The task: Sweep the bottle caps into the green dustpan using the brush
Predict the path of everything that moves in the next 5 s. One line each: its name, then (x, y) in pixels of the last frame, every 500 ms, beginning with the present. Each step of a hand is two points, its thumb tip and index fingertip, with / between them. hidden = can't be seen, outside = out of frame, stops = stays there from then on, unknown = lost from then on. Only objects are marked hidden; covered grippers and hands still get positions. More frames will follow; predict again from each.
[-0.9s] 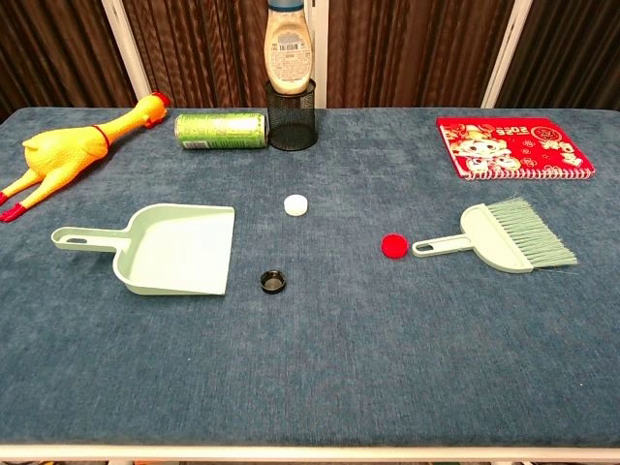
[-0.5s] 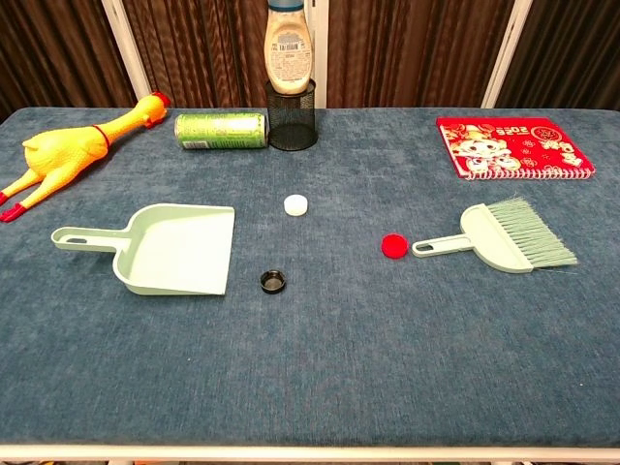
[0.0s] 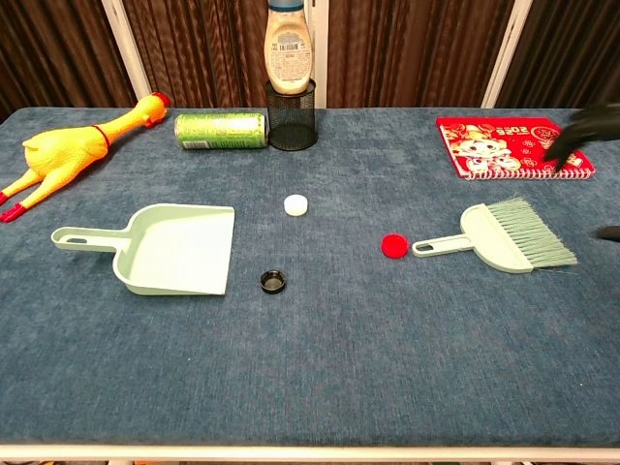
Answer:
green hand brush: (500, 238) (500, 238) (500, 238) (500, 238) (502, 232) (526, 173) (549, 131) (551, 134) (543, 149) (453, 164) (391, 189)
green dustpan: (163, 249) (163, 249) (163, 249) (163, 249) (163, 249) (163, 249) (163, 249) (163, 249) (163, 249) (169, 246) (181, 247)
left robot hand: outside outside outside outside outside outside (64, 245)/(94, 202) (85, 255)/(104, 221) (96, 254)/(106, 228) (103, 248)/(110, 225) (114, 247)/(122, 225)
right robot hand: (596, 233)/(556, 170) (473, 245)/(435, 209) (461, 254)/(433, 230) (454, 256)/(429, 236) (449, 251)/(431, 235) (476, 174)/(459, 153) (505, 115)/(490, 93) (508, 115)/(494, 93) (502, 129)/(487, 108) (414, 143)/(400, 122) (356, 167)/(342, 146)

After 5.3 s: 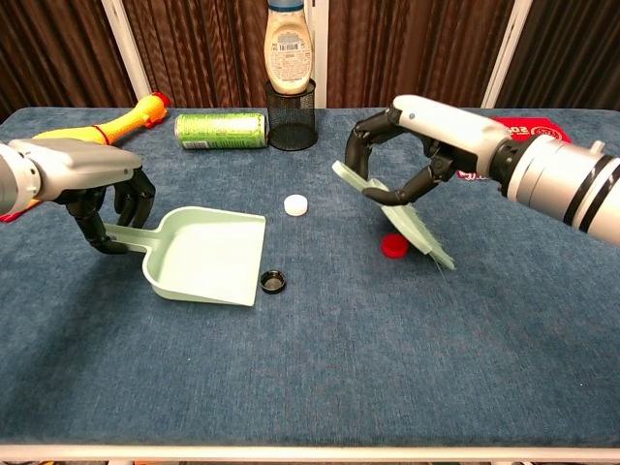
green hand brush: (397, 214) (351, 224) (299, 232) (304, 210) (323, 181) (292, 196) (245, 203) (236, 198) (306, 172) (450, 196) (459, 227)
green dustpan: (192, 254) (209, 255) (218, 257) (212, 245) (201, 229) (207, 223) (215, 229) (232, 233) (256, 234) stops
white bottle cap: (295, 204) (295, 204) (295, 204) (295, 204) (295, 204) (287, 207) (248, 219) (239, 224) (263, 221) stops
red bottle cap: (394, 246) (363, 255) (317, 268) (295, 258) (280, 242) (280, 238) (266, 240) (253, 247) (277, 247) stops
black bottle cap: (272, 282) (287, 281) (289, 282) (278, 271) (265, 257) (262, 250) (250, 255) (236, 260) (258, 260) (262, 264) (262, 264)
left robot hand: (125, 249)/(136, 228) (145, 251)/(153, 229) (154, 252)/(163, 232) (149, 244)/(156, 223) (139, 232)/(144, 212) (146, 227)/(150, 208) (154, 234)/(158, 214) (170, 236)/(174, 216) (195, 234)/(204, 206) (193, 218)/(223, 159) (72, 171)/(100, 95)
right robot hand: (364, 192)/(351, 170) (317, 197)/(304, 174) (261, 201)/(249, 177) (265, 179)/(253, 156) (283, 150)/(270, 129) (252, 174)/(240, 154) (204, 174)/(192, 152) (197, 164)/(186, 140) (271, 141)/(260, 118) (417, 170)/(388, 149) (507, 196)/(476, 153)

